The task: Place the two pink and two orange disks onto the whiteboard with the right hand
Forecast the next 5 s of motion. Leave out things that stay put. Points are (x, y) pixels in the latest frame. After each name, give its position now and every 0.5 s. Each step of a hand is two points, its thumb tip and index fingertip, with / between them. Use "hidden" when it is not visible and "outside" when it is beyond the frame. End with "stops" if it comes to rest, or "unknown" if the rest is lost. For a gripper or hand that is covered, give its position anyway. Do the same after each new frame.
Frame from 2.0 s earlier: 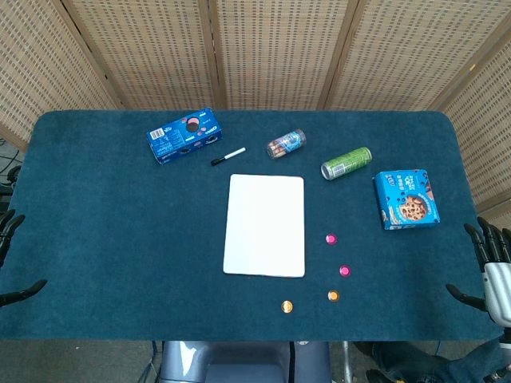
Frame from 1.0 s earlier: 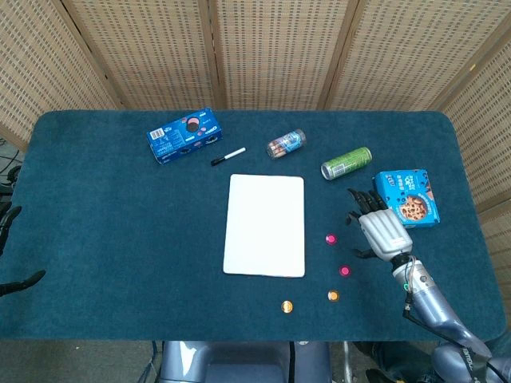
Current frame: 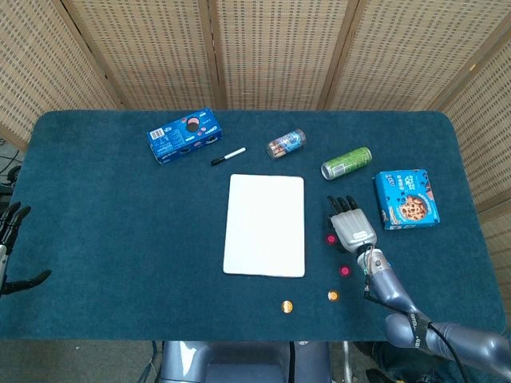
pink disk: (331, 239) (331, 239) (331, 239) (331, 239) (331, 240) (312, 235) (263, 224) (249, 222) stops
right robot hand: (337, 246)/(330, 227) (333, 245)/(327, 230) (332, 245)/(328, 233) (332, 245)/(329, 234) (332, 245)/(329, 235) (315, 241)/(310, 229) (267, 231)/(261, 219) (267, 233)/(249, 187) (326, 255)/(317, 230) (349, 273)/(343, 255) (347, 278)/(342, 263)

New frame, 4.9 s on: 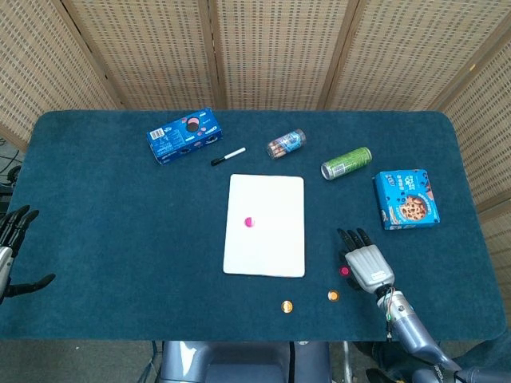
pink disk: (345, 271) (345, 271) (345, 271) (341, 268) (306, 244) (281, 228) (277, 227) stops
right robot hand: (347, 278)/(342, 263) (346, 277)/(343, 265) (346, 277)/(343, 266) (342, 274)/(338, 263) (307, 251)/(302, 238) (289, 238)/(278, 207) (310, 257)/(294, 216) (337, 290)/(325, 267) (336, 301)/(327, 283) (335, 302)/(328, 287) (335, 302)/(331, 291)

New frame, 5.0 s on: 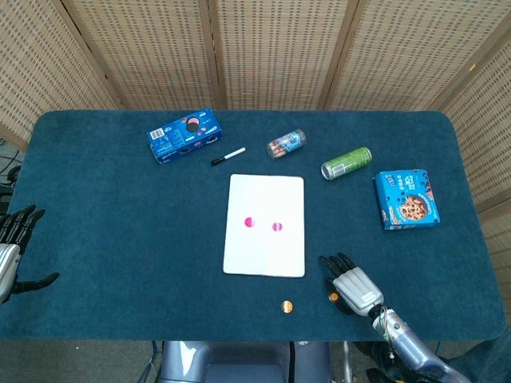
orange disk: (334, 297) (327, 294) (287, 268) (248, 250) (241, 237) stops
right robot hand: (335, 302)/(331, 291) (329, 300)/(323, 287) (290, 275)/(283, 263) (254, 261)/(245, 245) (259, 272)/(235, 234) (304, 306)/(289, 283) (309, 316)/(296, 297) (302, 316)/(289, 297) (297, 315)/(286, 299) (293, 315)/(285, 301) (292, 314)/(286, 302)

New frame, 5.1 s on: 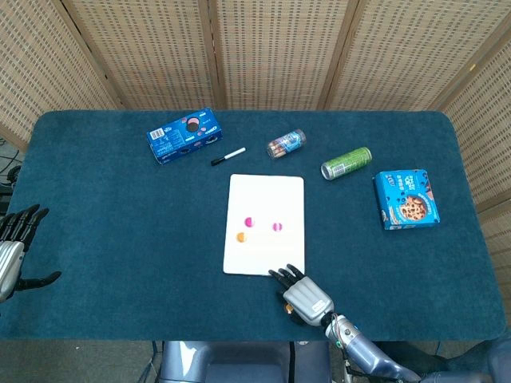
orange disk: (290, 308) (291, 309) (280, 286) (261, 248) hidden hidden hidden hidden hidden hidden hidden
right robot hand: (292, 314)/(286, 302) (293, 315)/(287, 303) (283, 292)/(275, 280) (260, 255)/(255, 243) (261, 251)/(256, 239) (262, 252)/(256, 240) (266, 251)/(261, 239) (269, 251)/(264, 239) (271, 251)/(266, 239) (271, 251)/(267, 240) (267, 251)/(262, 239)

